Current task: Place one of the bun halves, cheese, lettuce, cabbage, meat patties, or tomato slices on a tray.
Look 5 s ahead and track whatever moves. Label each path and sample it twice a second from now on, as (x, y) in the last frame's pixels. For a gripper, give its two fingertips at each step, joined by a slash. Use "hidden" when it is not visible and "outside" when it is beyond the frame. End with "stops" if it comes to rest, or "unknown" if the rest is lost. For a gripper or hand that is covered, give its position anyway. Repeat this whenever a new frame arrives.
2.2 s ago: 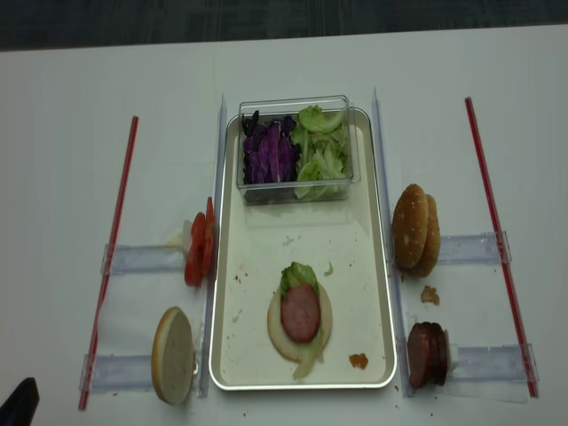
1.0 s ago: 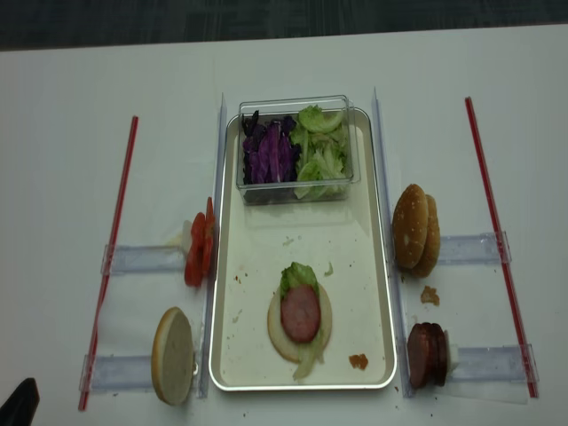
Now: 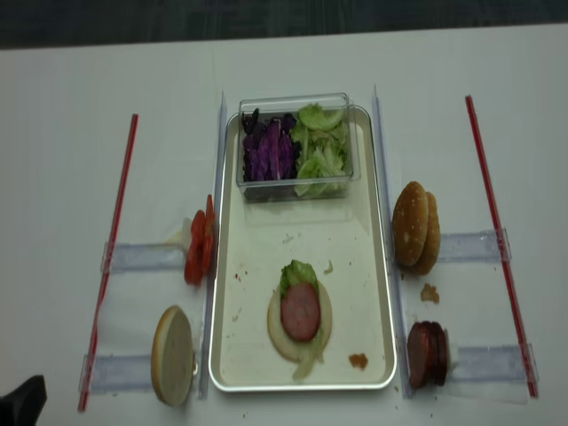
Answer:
black robot gripper: (0, 381)/(40, 376) (0, 349)/(39, 345) (6, 320)/(47, 317) (25, 290)/(73, 287) (47, 233)/(89, 231) (67, 190)/(104, 190) (87, 150)/(120, 150) (100, 132)/(131, 131) (113, 139)/(143, 137) (158, 140)/(188, 140) (204, 137)/(233, 139)

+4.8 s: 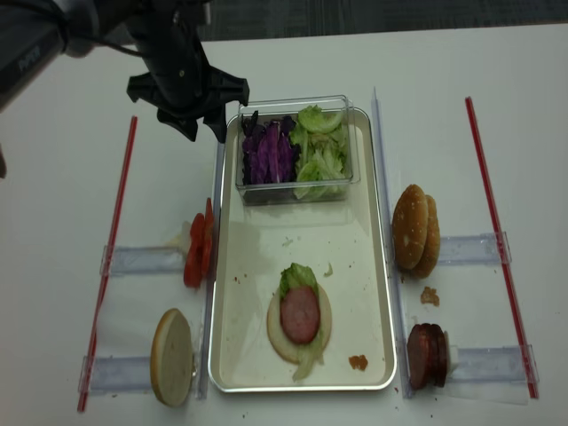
purple cabbage strip: (273, 154) (273, 154) (273, 154) (273, 154) (273, 154) (272, 154) (271, 154) (269, 150) (266, 138) (262, 137) (250, 155)
black robot gripper: (193, 140)/(223, 141) (227, 131)/(254, 134) (256, 139)/(286, 136) (257, 143)/(285, 140) (260, 149)/(283, 146) (262, 152)/(279, 149) (264, 154)/(275, 153) (265, 151)/(273, 150) (262, 138)/(271, 138) (258, 139)/(267, 140) (245, 162)/(253, 164)

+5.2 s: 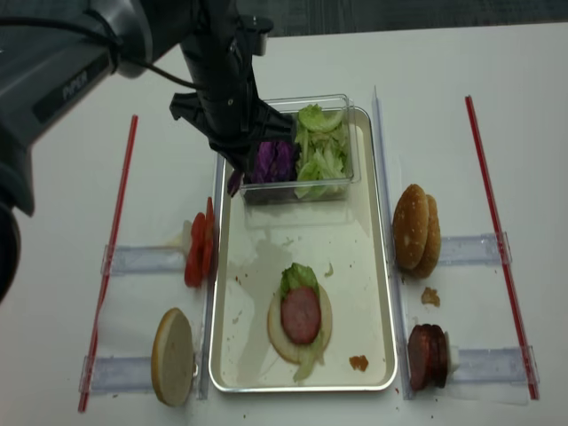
purple cabbage strip: (246, 162) (233, 204) (246, 248) (265, 266) (278, 281) (291, 297) (300, 308) (301, 313) stops
black robot gripper: (240, 170)/(248, 172) (228, 213)/(237, 217) (240, 256)/(248, 260) (256, 274)/(264, 278) (269, 290)/(277, 295) (282, 306)/(290, 311) (290, 318)/(299, 322) (291, 322)/(300, 327) (292, 327)/(302, 331) (285, 325)/(313, 343) (285, 300)/(320, 323)

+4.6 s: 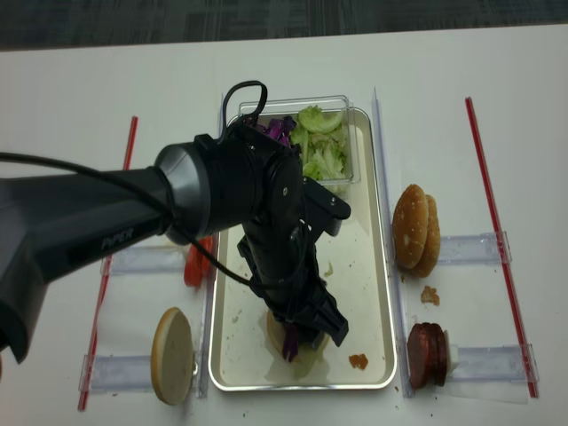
black robot gripper: (283, 324)/(315, 346) (286, 294)/(321, 318) (284, 270)/(320, 294) (254, 225)/(291, 250) (181, 177)/(220, 193) (124, 158)/(165, 163) (98, 152)/(141, 154) (70, 150)/(119, 152) (43, 254)/(96, 256) (34, 294)/(90, 296) (26, 334)/(84, 337)

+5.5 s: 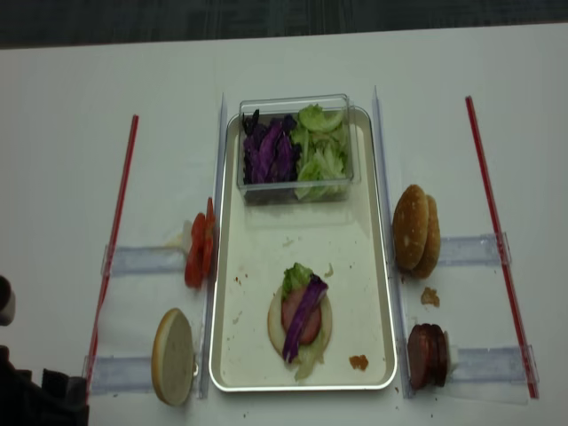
black robot gripper: (18, 376)/(78, 380) (10, 378)/(69, 379) (3, 380)/(60, 378) (0, 384)/(52, 381) (0, 389)/(45, 386) stops

